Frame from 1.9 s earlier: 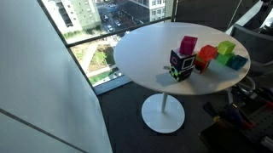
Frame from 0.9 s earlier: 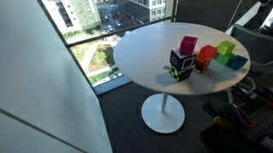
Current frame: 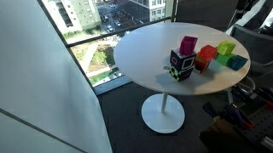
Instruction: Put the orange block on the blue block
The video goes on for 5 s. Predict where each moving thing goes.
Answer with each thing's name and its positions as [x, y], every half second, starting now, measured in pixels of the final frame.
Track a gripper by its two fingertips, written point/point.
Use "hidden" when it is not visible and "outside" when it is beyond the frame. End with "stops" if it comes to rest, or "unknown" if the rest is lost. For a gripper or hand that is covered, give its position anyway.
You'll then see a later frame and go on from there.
gripper: [248, 11]/[239, 18] [237, 16]/[227, 23] [228, 19]/[218, 25] [227, 20]/[217, 26] [227, 22]/[216, 28] [222, 28]/[212, 34] [219, 31]/[208, 38] [218, 36]/[206, 43] [215, 40]/[204, 47] [213, 44]/[202, 52] [211, 49]/[202, 56]

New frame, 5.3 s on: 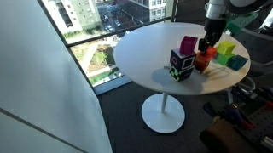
orange block: [207, 53] [207, 50] [214, 48] [223, 47] [233, 48] [245, 48] [246, 48] [247, 49] [249, 49] [257, 48] [260, 49]
gripper: [209, 51]/[203, 56] [208, 48]/[202, 52] [214, 47]/[209, 51] [224, 45]/[218, 49] [234, 47]/[228, 50] [246, 47]/[239, 50] [247, 48]/[241, 51] [247, 48]/[241, 51] [249, 48]/[243, 51] [257, 47]/[250, 50] [261, 47]/[254, 50]

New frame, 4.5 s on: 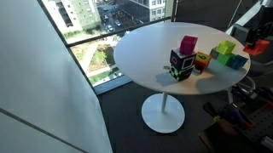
orange block: [256, 48] [259, 49] [261, 50] [259, 51] [256, 52] [253, 53] [251, 54] [249, 54] [248, 54] [249, 53] [252, 51]
gripper: [257, 47]/[250, 50] [261, 47]/[254, 50] [262, 49]/[255, 52] [260, 50]/[252, 52] [258, 51]/[250, 53] [255, 52]/[247, 54] [251, 54]/[244, 56] [250, 54]/[242, 56] [249, 54]/[242, 57] [250, 53]/[243, 56] [253, 50]/[245, 52]

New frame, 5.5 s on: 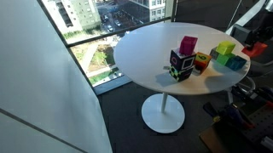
orange block: [254, 49] [251, 51] [249, 52] [247, 54] [245, 53] [242, 52] [239, 52] stops
gripper: [255, 49]/[248, 51] [252, 50]/[245, 53] [250, 52]/[243, 54] [248, 53]/[242, 56] [246, 52]/[239, 54] [243, 51]/[237, 54] [240, 52]/[233, 54] [241, 51]/[231, 55] [243, 48]/[230, 53] [244, 43]/[231, 47] [250, 36]/[237, 40]

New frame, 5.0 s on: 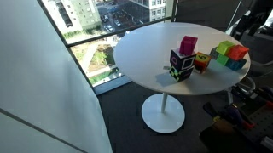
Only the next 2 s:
gripper: [250, 36]/[237, 40] [262, 29]/[249, 34] outside/[260, 28] outside/[264, 20] outside/[267, 13]

